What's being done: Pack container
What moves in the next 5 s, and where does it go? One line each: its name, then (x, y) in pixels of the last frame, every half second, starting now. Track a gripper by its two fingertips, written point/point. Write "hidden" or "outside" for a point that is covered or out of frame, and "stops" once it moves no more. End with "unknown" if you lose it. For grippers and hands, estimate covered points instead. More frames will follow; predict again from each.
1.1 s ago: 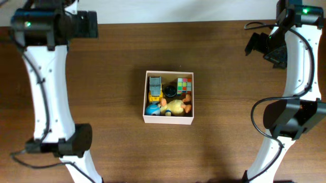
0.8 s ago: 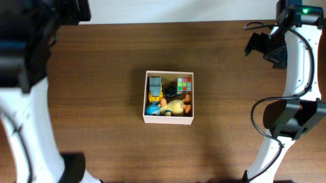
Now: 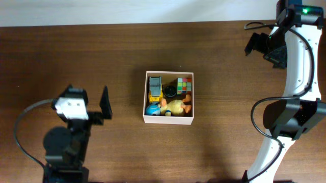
robot's left gripper: (72, 85)/(104, 86) (84, 112)/(112, 113) (85, 117)/(112, 117) stops
robot's right gripper: (247, 54)/(271, 65) (247, 54)/(271, 65) (247, 54)/(271, 65) (247, 54)/(271, 65) (244, 52)/(268, 63) (240, 58)/(274, 62) (233, 89)/(265, 85) (220, 112)/(245, 105) (215, 116)/(239, 108) stops

